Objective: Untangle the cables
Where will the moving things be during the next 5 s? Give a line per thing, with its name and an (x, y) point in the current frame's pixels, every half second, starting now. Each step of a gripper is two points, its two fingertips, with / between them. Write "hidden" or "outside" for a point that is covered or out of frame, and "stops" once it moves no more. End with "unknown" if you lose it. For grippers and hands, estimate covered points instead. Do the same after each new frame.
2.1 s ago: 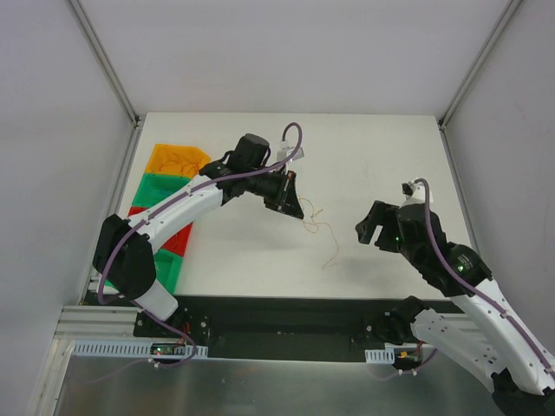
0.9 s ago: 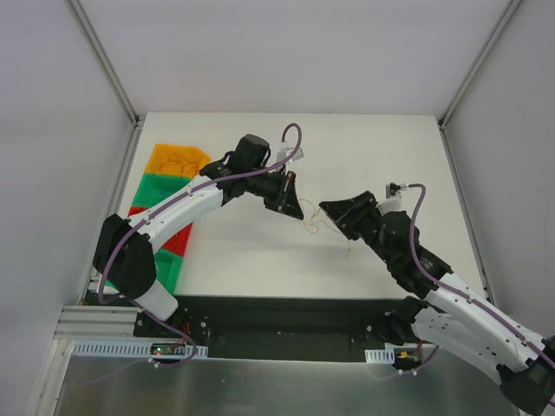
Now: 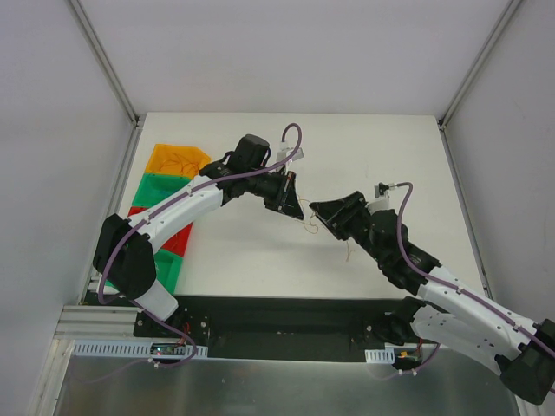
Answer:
thin yellow cable: (321, 225) (321, 223) (321, 222) (322, 222) (322, 223) (322, 227) (322, 224) (322, 224) (327, 228) (331, 231) (331, 231)
robot's left gripper: (304, 216)/(305, 217) (304, 216)/(305, 217) (304, 216)/(305, 217) (304, 216)/(305, 217) (305, 217)/(305, 218) (305, 217)/(305, 218) (305, 217)/(305, 218) (305, 217)/(305, 218) (306, 220)/(307, 220) (312, 222)/(313, 222) (314, 224)/(314, 224)
robot's right gripper: (311, 204)/(317, 212) (309, 205)/(315, 214) (316, 207)/(322, 216) (311, 205)/(316, 213) (313, 203)/(317, 211) (321, 204)/(326, 213) (313, 205)/(318, 214) (312, 202)/(317, 212) (326, 209)/(334, 214) (323, 222)/(331, 222) (323, 219)/(331, 218)

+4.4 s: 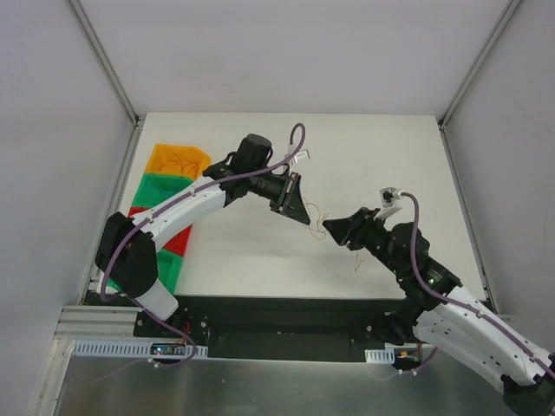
thin yellow cable: (331, 231) (331, 231) (331, 231) (337, 222) (330, 224) (318, 228) (312, 228) (306, 227) (299, 228) (295, 219) (290, 209)
robot's left gripper: (311, 221)/(312, 221) (313, 224)/(314, 224) (315, 228)/(316, 228) (308, 222)/(318, 226) (298, 207)/(310, 221) (298, 210)/(308, 221) (297, 209)/(309, 223) (297, 209)/(306, 218) (290, 212)/(304, 222) (275, 201)/(277, 202) (262, 190)/(263, 191)
robot's right gripper: (324, 221)/(333, 221) (322, 220)/(330, 219) (323, 212)/(327, 211) (337, 208)/(337, 208) (332, 215)/(332, 215) (315, 218)/(315, 218) (314, 218)/(314, 218) (310, 220)/(310, 220) (307, 218)/(307, 218) (306, 220)/(306, 220) (316, 217)/(318, 217)

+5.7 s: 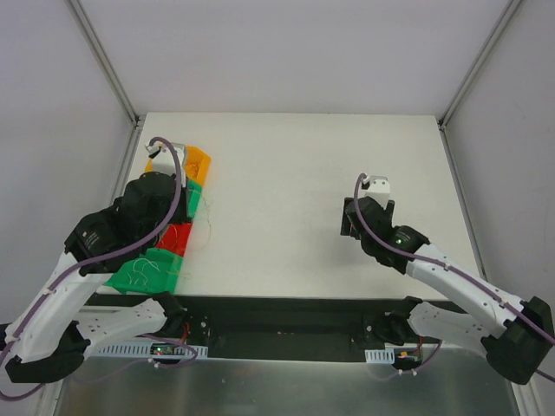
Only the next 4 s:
thin yellow cable: (199, 232) (162, 231) (161, 227) (158, 221) (159, 221) (159, 230) stops
robot's left gripper: (184, 194)/(185, 195) (131, 184)/(133, 184) (121, 182)/(123, 181) (113, 165)/(115, 164) (126, 185)/(127, 185) (134, 222)/(136, 222) (139, 235)/(149, 228) (147, 213)/(176, 193) (216, 213)/(245, 228)
robot's right gripper: (349, 219)/(373, 220) (346, 237)/(369, 234) (345, 239)/(367, 236) (344, 239)/(366, 236) (343, 238)/(365, 235) (344, 237)/(366, 235) (344, 237)/(366, 234) (345, 237)/(368, 234) (396, 221)/(425, 222)

